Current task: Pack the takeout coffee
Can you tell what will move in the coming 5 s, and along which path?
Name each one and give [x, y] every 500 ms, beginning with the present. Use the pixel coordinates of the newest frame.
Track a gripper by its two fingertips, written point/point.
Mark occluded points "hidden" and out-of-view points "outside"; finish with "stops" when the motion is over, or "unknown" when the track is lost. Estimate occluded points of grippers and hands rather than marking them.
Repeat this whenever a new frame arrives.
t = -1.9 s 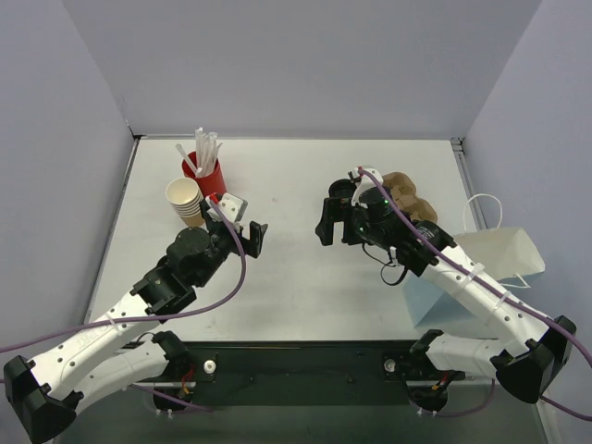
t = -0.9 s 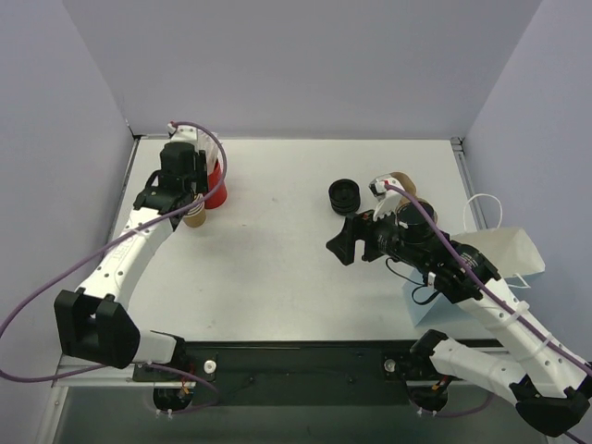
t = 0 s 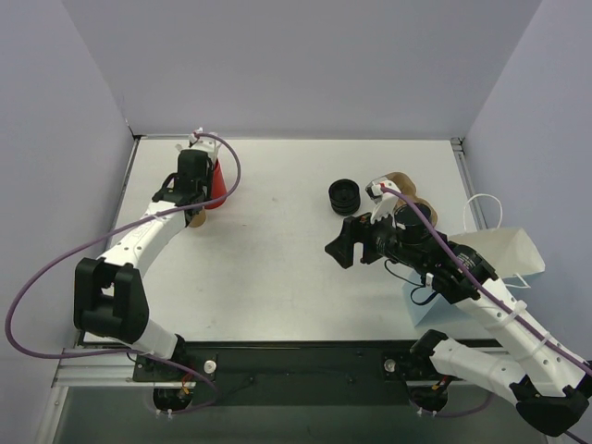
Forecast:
single brown paper cup: hidden hidden hidden [172, 193] [168, 177] [221, 191] hidden [279, 248] stops
robot's left gripper: [191, 188]/[202, 189] [192, 190]/[196, 190] [189, 192]/[189, 192] [190, 193]/[190, 193] [183, 170]/[183, 170] [217, 179]/[217, 179] [284, 239]/[284, 239] [293, 248]/[295, 250] [264, 208]/[292, 222] [240, 217]/[269, 234] [234, 211]/[265, 228]
robot's right gripper: [327, 248]/[350, 238] [327, 248]/[349, 238] [327, 248]/[349, 238] [326, 248]/[349, 238] [325, 249]/[347, 239] [327, 249]/[350, 240] [339, 248]/[363, 241] [350, 243]/[375, 238] [335, 222]/[363, 218] [324, 189]/[341, 187] [331, 192]/[343, 190]

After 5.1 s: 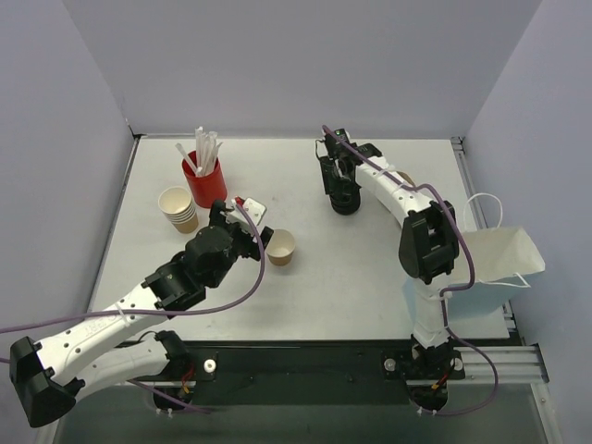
single black lid: [344, 192] [345, 195] [347, 196] [347, 196] [347, 195] [347, 192] [346, 189] [340, 187] [311, 188] [291, 186] [285, 188]
robot's left gripper: [234, 211]/[265, 228] [235, 211]/[266, 229] [235, 211]/[266, 229] [235, 211]/[266, 229] [234, 211]/[265, 228] [241, 215]/[270, 232] [247, 214]/[275, 230] [248, 220]/[275, 234] [255, 227]/[277, 239] [269, 211]/[284, 222] [273, 198]/[286, 208]
robot's right gripper: [331, 192]/[343, 190] [328, 197]/[336, 196] [330, 197]/[333, 196] [331, 196]/[333, 195] [331, 195]/[332, 195] [333, 191]/[334, 191] [333, 193]/[334, 193] [327, 189]/[328, 189] [300, 180]/[301, 180] [290, 174]/[289, 175] [284, 179]/[284, 180]

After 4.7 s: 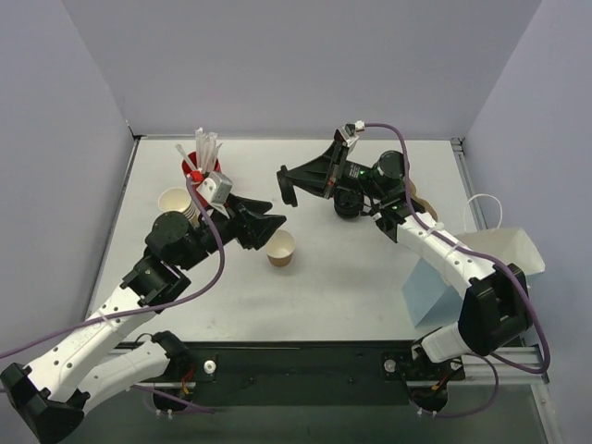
single black lid: [287, 187] [284, 189] [282, 192] [281, 196] [266, 211] [269, 230] [278, 241] [278, 242] stops
robot's left gripper: [270, 203]/[285, 215] [276, 197]/[285, 206] [280, 200]/[287, 207] [282, 202]/[282, 202] [264, 221]/[264, 221] [277, 233]/[277, 233] [288, 241]/[288, 241] [283, 242]/[283, 242] [285, 245]/[285, 245] [284, 245]/[291, 248] [263, 212]/[275, 215]
robot's right gripper: [286, 177]/[286, 178] [284, 180]/[284, 181] [282, 183]/[281, 184] [281, 183]/[280, 186] [309, 188]/[324, 198] [341, 222]/[368, 219] [357, 227]/[386, 222] [358, 228]/[388, 223] [358, 228]/[388, 223] [358, 228]/[388, 223] [350, 225]/[381, 220]

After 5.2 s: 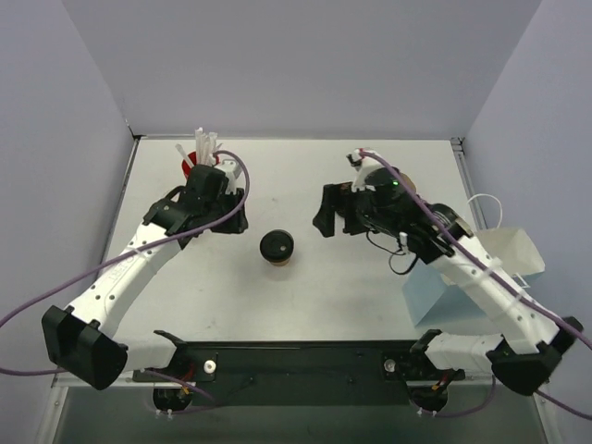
robot's left gripper: [236, 224]/[248, 225] [222, 245]/[233, 245] [213, 248]/[225, 248] [210, 248]/[222, 248] [209, 248]/[221, 248] [207, 247]/[219, 247] [201, 244]/[214, 244] [201, 244]/[214, 244] [223, 245]/[235, 243] [243, 235]/[254, 232] [255, 233]/[265, 230]
robot's right gripper: [315, 222]/[344, 216] [280, 238]/[303, 231] [280, 241]/[294, 240] [285, 246]/[293, 246] [286, 243]/[287, 243] [284, 233]/[284, 233] [288, 235]/[288, 235] [290, 235]/[291, 234] [287, 235]/[293, 233] [291, 226]/[306, 224] [285, 238]/[300, 236]

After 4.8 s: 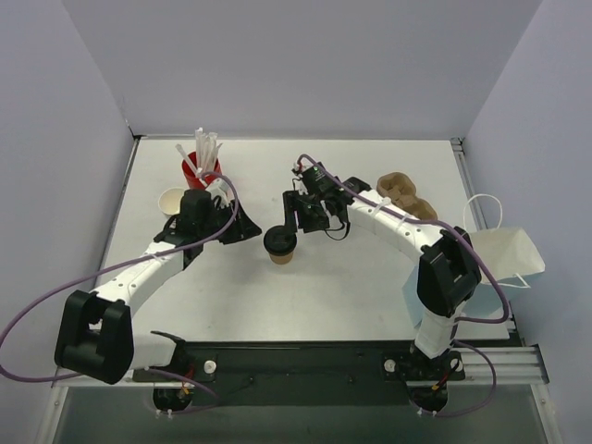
single brown paper cup: [280, 246] [280, 245] [281, 244] [280, 241] [278, 239] [277, 238] [278, 237] [280, 235] stops
single black lid: [279, 240] [280, 239] [280, 238] [279, 235] [278, 232] [277, 232] [278, 231] [280, 228] stops
robot's left gripper: [251, 232]/[262, 230] [258, 236]/[268, 234] [259, 236]/[269, 233] [257, 233]/[268, 230] [254, 230]/[265, 227] [257, 235]/[270, 232] [260, 233]/[271, 230] [261, 231]/[272, 228] [262, 228]/[274, 226] [262, 228]/[273, 225] [262, 224]/[273, 221]
robot's right gripper: [286, 233]/[302, 231] [288, 239]/[299, 238] [289, 236]/[296, 236] [287, 235]/[293, 236] [285, 232]/[290, 233] [283, 232]/[289, 234] [284, 233]/[292, 236] [298, 216]/[304, 219] [294, 218]/[299, 220] stops

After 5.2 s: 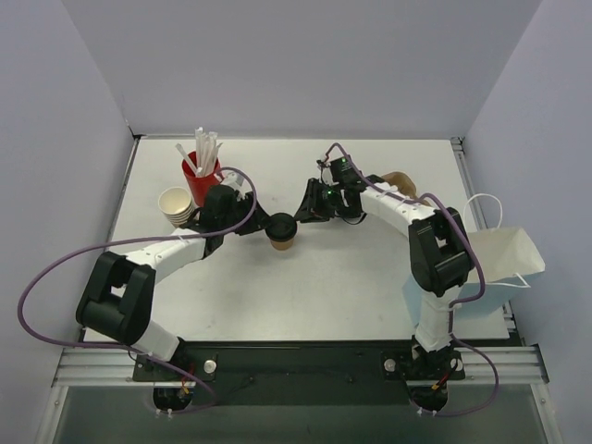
robot's left gripper: [260, 224]/[272, 221] [248, 217]/[262, 214] [256, 233]/[269, 230] [251, 235]/[264, 232] [258, 227]/[270, 224] [260, 227]/[272, 224] [253, 215]/[267, 211] [227, 198]/[250, 198] [206, 219]/[237, 225] [194, 215]/[227, 220] [187, 215]/[222, 219]
robot's right gripper: [295, 218]/[299, 220] [293, 212]/[307, 216] [288, 224]/[300, 225] [288, 226]/[297, 227] [289, 226]/[297, 227] [290, 226]/[298, 227] [290, 220]/[299, 222] [294, 215]/[312, 217] [271, 212]/[298, 203] [272, 220]/[295, 210] [277, 218]/[295, 211]

